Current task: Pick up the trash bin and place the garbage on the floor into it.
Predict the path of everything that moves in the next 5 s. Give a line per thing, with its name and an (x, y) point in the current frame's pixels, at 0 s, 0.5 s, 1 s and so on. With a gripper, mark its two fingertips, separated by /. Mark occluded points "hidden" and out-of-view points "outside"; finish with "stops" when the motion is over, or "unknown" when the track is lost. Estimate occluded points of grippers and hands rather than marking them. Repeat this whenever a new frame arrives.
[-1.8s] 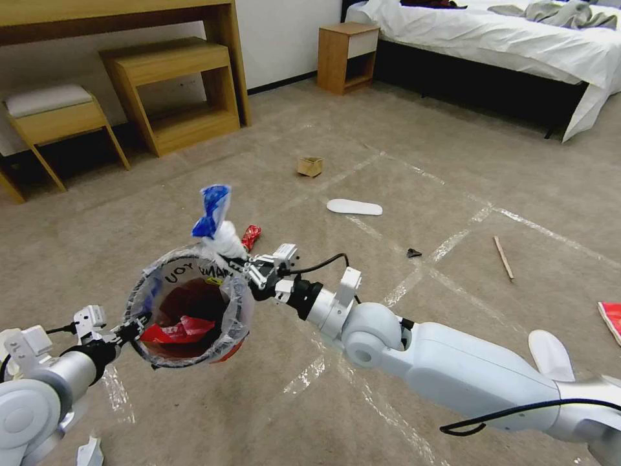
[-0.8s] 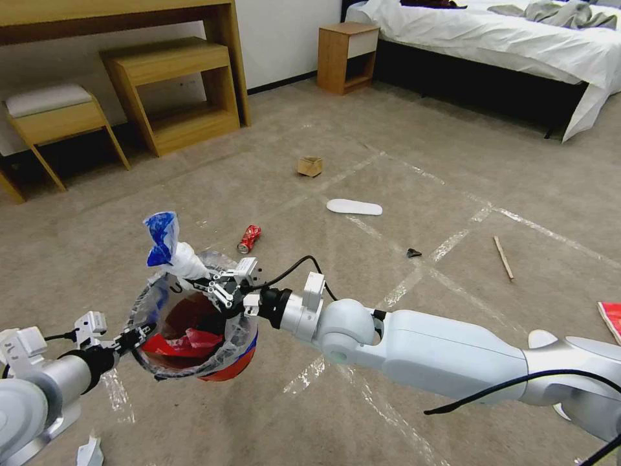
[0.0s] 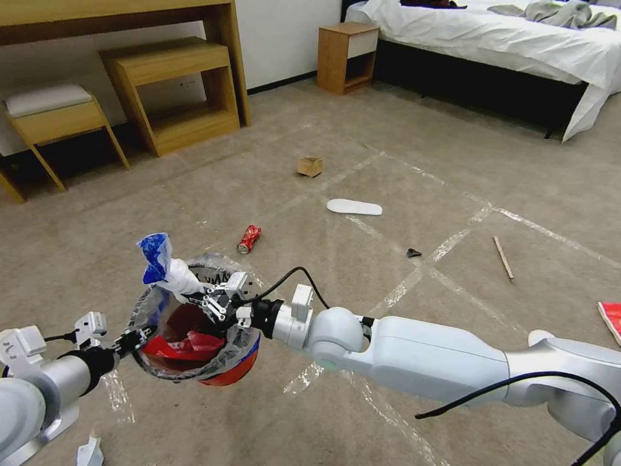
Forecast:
red trash bin with plastic liner: (194, 320) (196, 320) (197, 320) (198, 319) (194, 316) (185, 315) (179, 318) (174, 323) (171, 327) stops
blue and white plastic wrapper: (166, 266) (177, 289) (188, 312) (194, 325) (195, 323) (191, 323) (184, 325) (179, 330) (175, 334) stops
robot's left gripper: (154, 330)/(155, 329) (156, 327)/(157, 327) (158, 327)/(158, 327) (158, 327)/(158, 327) (156, 328)/(157, 328) (146, 324)/(146, 323) (138, 328)/(139, 328) (134, 332)/(134, 332) (130, 338)/(130, 337) stops
robot's right gripper: (181, 289)/(181, 289) (178, 296)/(178, 296) (192, 287)/(177, 307) (202, 277)/(172, 318) (203, 254)/(170, 292) (330, 123)/(296, 131) (471, 87)/(433, 86) (534, 189)/(482, 190) (498, 236)/(451, 235) (485, 251)/(441, 250) (482, 252)/(437, 252)

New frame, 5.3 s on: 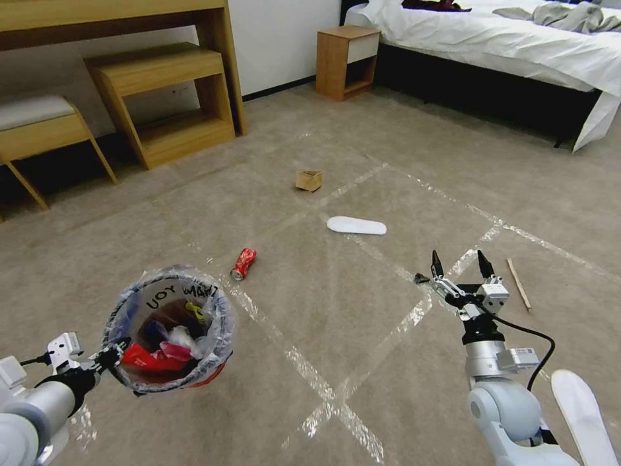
small black scrap: (421, 279) (426, 295) (433, 310) (435, 319) (439, 327) (441, 335) (445, 345) (450, 357) (451, 362) stops
robot's right gripper: (480, 253)/(435, 253) (478, 254)/(433, 253) (476, 255)/(431, 255) (472, 256)/(428, 255) (469, 255)/(425, 255) (469, 254)/(426, 254) (471, 254)/(427, 254) (471, 255)/(427, 254) (483, 267)/(442, 258) (504, 345)/(470, 317) (487, 382)/(458, 351)

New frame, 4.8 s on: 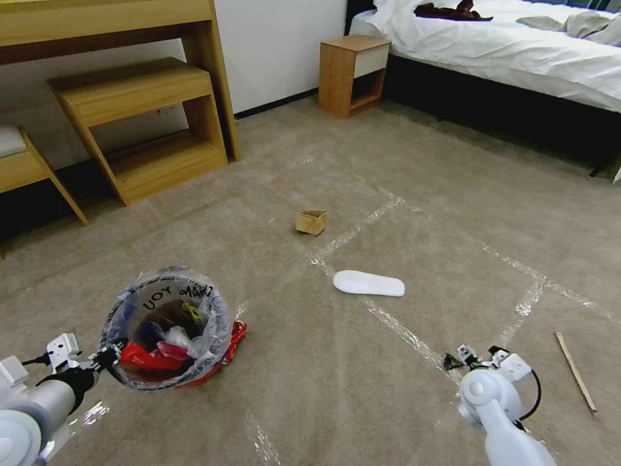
red trash bin with plastic liner: (167, 329) (165, 333) (166, 334) (167, 334) (168, 334) (169, 334) (171, 333) (174, 332) (178, 330) (191, 326) (202, 326)
blue and white plastic wrapper: (171, 336) (169, 340) (170, 340) (171, 340) (172, 340) (173, 341) (175, 340) (178, 338) (181, 336) (195, 333) (206, 333)
small black scrap: (451, 362) (451, 362) hidden hidden hidden hidden hidden hidden (442, 214) (359, 237) (281, 256)
robot's left gripper: (125, 342)/(126, 341) (125, 346)/(125, 346) (125, 347)/(125, 346) (125, 346)/(126, 346) (127, 346)/(127, 346) (127, 346)/(127, 345) (128, 345)/(128, 345) (131, 344)/(131, 344) (135, 341)/(136, 341) (147, 333)/(148, 333) (164, 331)/(165, 331)
robot's right gripper: (500, 378)/(470, 346) (471, 381)/(447, 353) (468, 376)/(446, 350) (460, 376)/(441, 354) (455, 369)/(443, 355) (452, 365)/(448, 361) (452, 359)/(452, 359) (461, 306)/(461, 306) (435, 215)/(435, 215) (355, 222)/(355, 222) (285, 266)/(285, 266)

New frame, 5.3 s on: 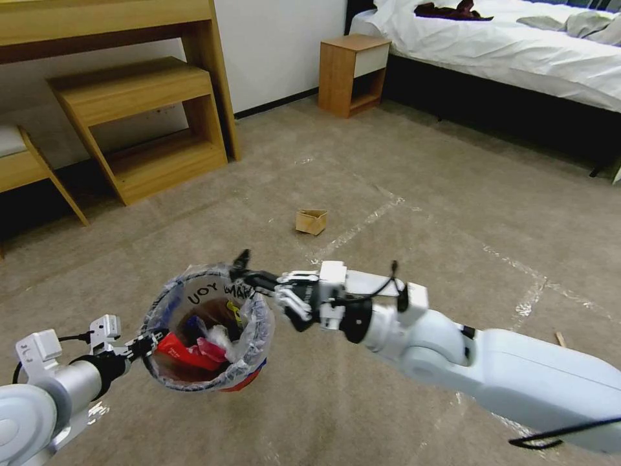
red trash bin with plastic liner: (208, 328) (206, 328) (204, 328) (202, 327) (201, 326) (201, 329) (200, 331) (196, 327) (186, 322) (175, 319) (172, 323)
blue and white plastic wrapper: (212, 335) (211, 335) (209, 333) (207, 332) (205, 330) (205, 333) (205, 335) (202, 333) (191, 328) (179, 324) (175, 329)
small black scrap: (240, 263) (185, 294) (186, 314) (187, 334) (188, 353) (203, 363) (215, 369) (211, 366) (202, 359) (189, 356) (186, 360)
robot's left gripper: (166, 333)/(166, 333) (164, 333)/(165, 333) (163, 332)/(164, 332) (162, 331)/(163, 331) (162, 331)/(162, 331) (161, 335)/(161, 335) (159, 337)/(160, 337) (154, 334)/(155, 334) (141, 331)/(141, 330) (131, 327)/(132, 327) (127, 332)/(127, 332)
robot's right gripper: (243, 275)/(243, 276) (191, 302)/(191, 303) (199, 310)/(198, 310) (201, 314)/(201, 315) (205, 304)/(191, 329) (213, 296)/(187, 344) (217, 264)/(188, 307) (307, 136)/(273, 156) (456, 95)/(422, 100) (564, 166)/(508, 162) (527, 243)/(477, 232)

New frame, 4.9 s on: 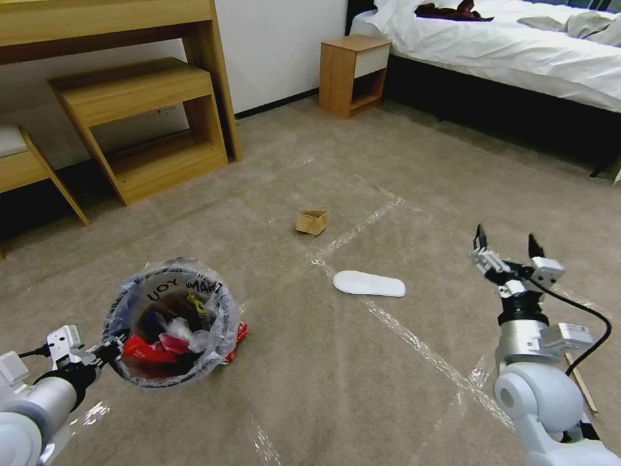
robot's right gripper: (533, 235)/(482, 225) (486, 245)/(439, 243) (485, 248)/(437, 248) (484, 251)/(436, 250) (483, 253)/(436, 251) (481, 254)/(435, 252) (482, 253)/(436, 250) (480, 253)/(434, 250) (477, 254)/(431, 251) (470, 261)/(429, 252) (439, 309)/(410, 286)

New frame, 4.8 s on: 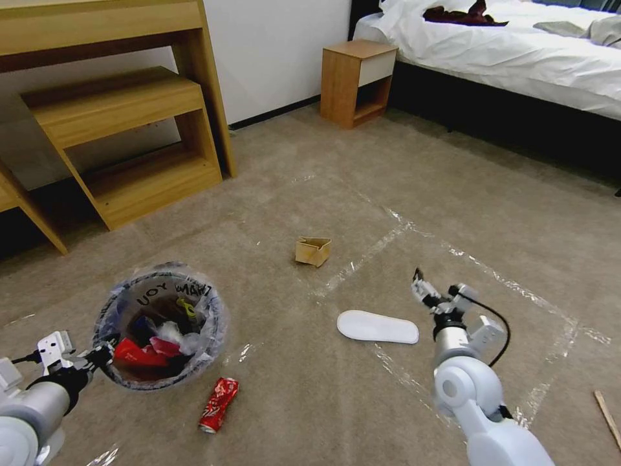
red trash bin with plastic liner: (161, 326) (162, 332) (161, 337) stops
blue and white plastic wrapper: (165, 332) (166, 338) (165, 343) stops
robot's left gripper: (118, 337)/(118, 336) (119, 342)/(119, 342) (119, 348)/(119, 347) stops
robot's right gripper: (458, 278)/(422, 262) (423, 353)/(397, 324) (401, 374)/(380, 345) (390, 359)/(369, 332) (386, 357)/(365, 331) (385, 349)/(365, 324) (384, 342)/(365, 317) (383, 339)/(364, 314) (385, 339)/(366, 314) (387, 337)/(368, 312) (393, 342)/(373, 317)

